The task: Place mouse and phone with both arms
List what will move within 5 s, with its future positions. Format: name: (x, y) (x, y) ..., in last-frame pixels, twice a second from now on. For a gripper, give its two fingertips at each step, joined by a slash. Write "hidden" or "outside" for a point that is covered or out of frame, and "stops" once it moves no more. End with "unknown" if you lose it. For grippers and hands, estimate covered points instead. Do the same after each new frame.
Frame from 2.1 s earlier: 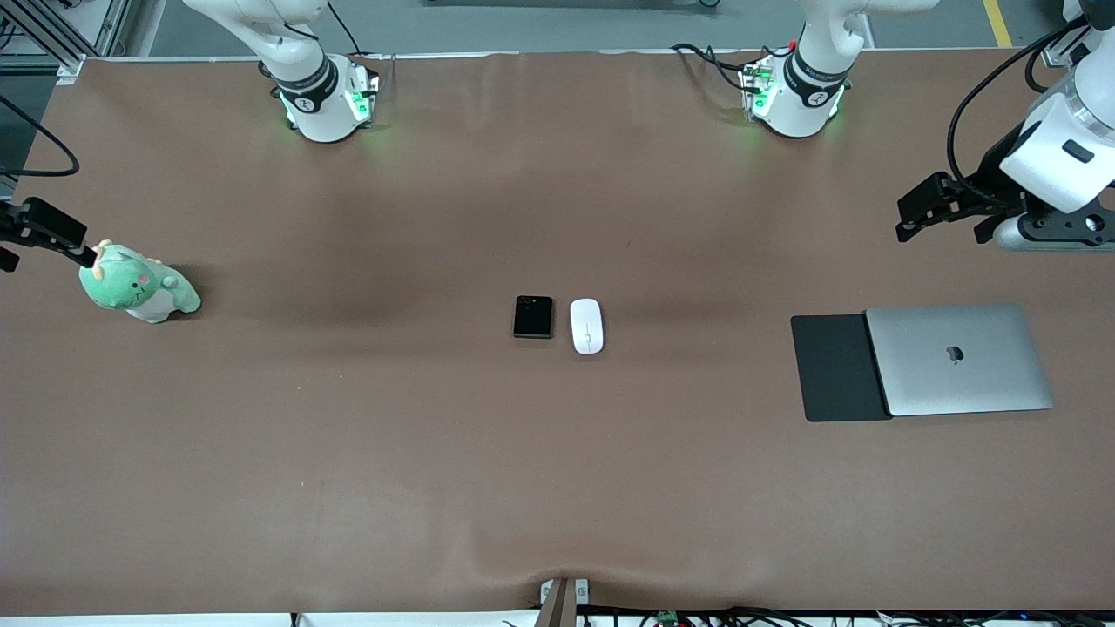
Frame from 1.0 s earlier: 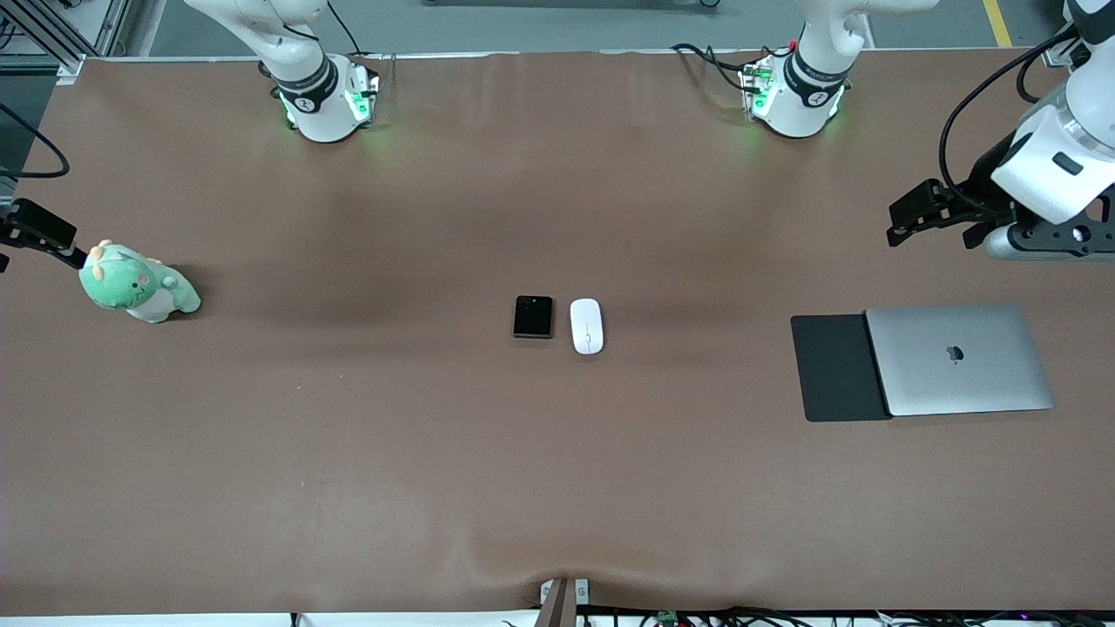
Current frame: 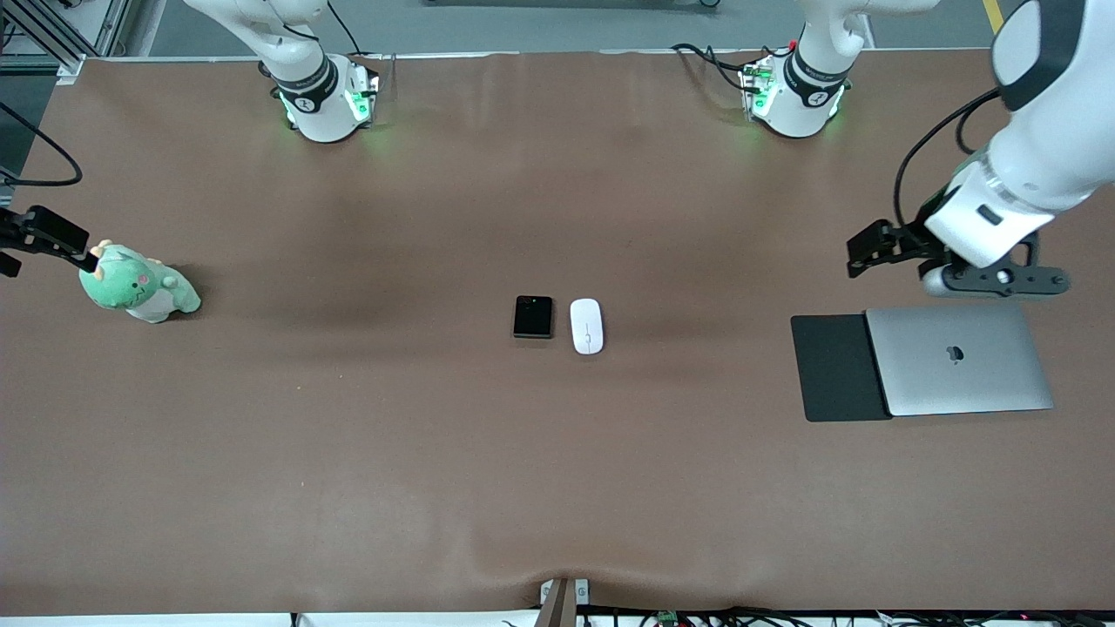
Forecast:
robot's left gripper: (851, 273)/(916, 275) (782, 290)/(842, 290) (690, 303)/(745, 301) (636, 305)/(688, 301) (602, 315)/(650, 312) (572, 317)/(617, 314) (568, 329)/(612, 325) (567, 330)/(610, 326) (578, 335)/(605, 332) (601, 339)/(629, 335) (651, 336)/(680, 332)
robot's right gripper: (20, 270)/(92, 266) (20, 270)/(92, 266) (20, 270)/(92, 266) (20, 269)/(92, 265) (19, 269)/(91, 265) (18, 269)/(90, 265) (10, 268)/(83, 264) (11, 268)/(83, 263) (11, 268)/(84, 263) (78, 275)/(149, 261) (296, 275)/(357, 263)

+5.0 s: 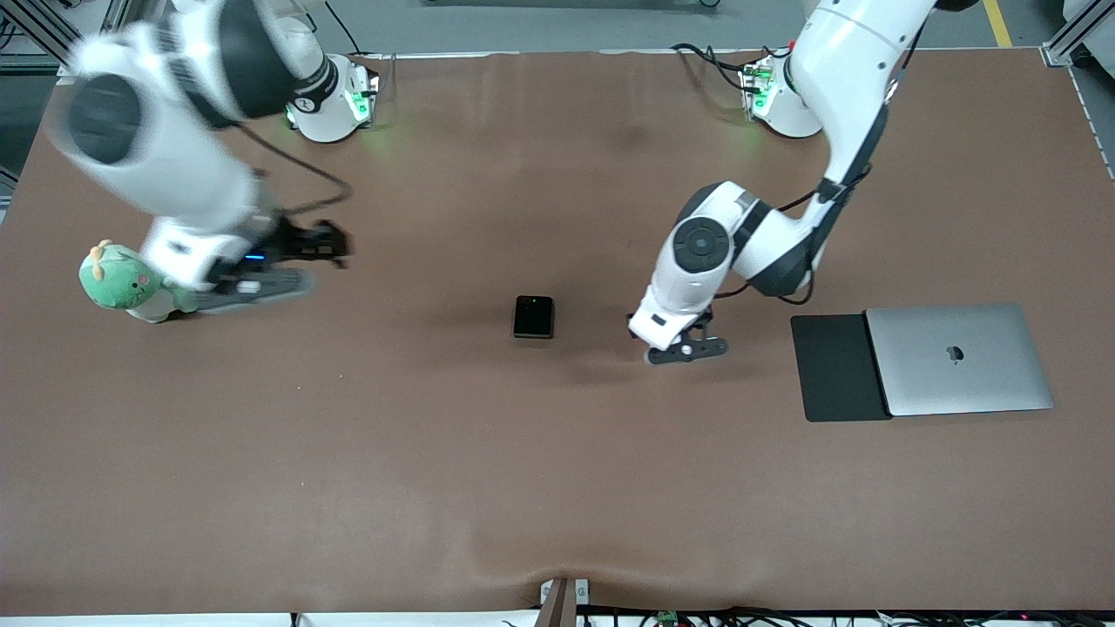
white computer mouse: hidden (744, 331) (793, 342) (825, 353) (825, 365) stops
small black phone: (533, 317) (533, 317) (533, 317) (533, 317) (533, 317) (533, 317) (520, 321) (494, 328) (413, 331) (282, 321) (155, 305)
robot's left gripper: (645, 336)/(674, 331) (723, 343)/(753, 340) (799, 353)/(829, 351) (813, 365)/(841, 364) (814, 376)/(842, 376) (815, 381)/(859, 384) (834, 393)/(885, 398) (843, 383)/(900, 388) (829, 351)/(891, 355) (828, 294)/(893, 296) (848, 228)/(918, 232)
robot's right gripper: (275, 276)/(337, 262) (453, 287)/(505, 279) (506, 299)/(553, 295) (510, 313)/(554, 310) (509, 318)/(553, 316) (510, 319)/(553, 317) (509, 323)/(548, 321) (486, 334)/(525, 336) (398, 330)/(442, 337) (234, 318)/(284, 319) (126, 304)/(173, 302)

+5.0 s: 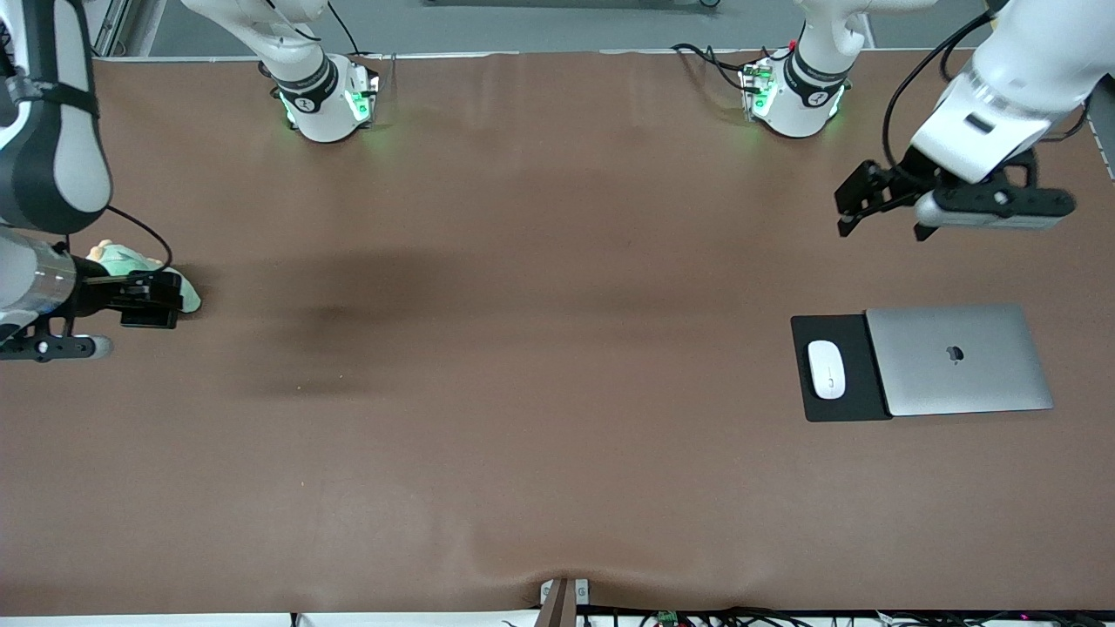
small black phone: (152, 305) (188, 306) (215, 301) (234, 298) (249, 296) stops
robot's left gripper: (844, 233)/(914, 236) (887, 233)/(960, 235) stops
robot's right gripper: (130, 304)/(177, 302) (167, 309)/(208, 307) (195, 303)/(233, 302) (213, 299)/(249, 298) (230, 299)/(264, 298) (229, 298)/(270, 297) (201, 300)/(247, 299) (117, 295)/(177, 290) (57, 273)/(127, 268) (88, 261)/(157, 259) (66, 235)/(136, 236)

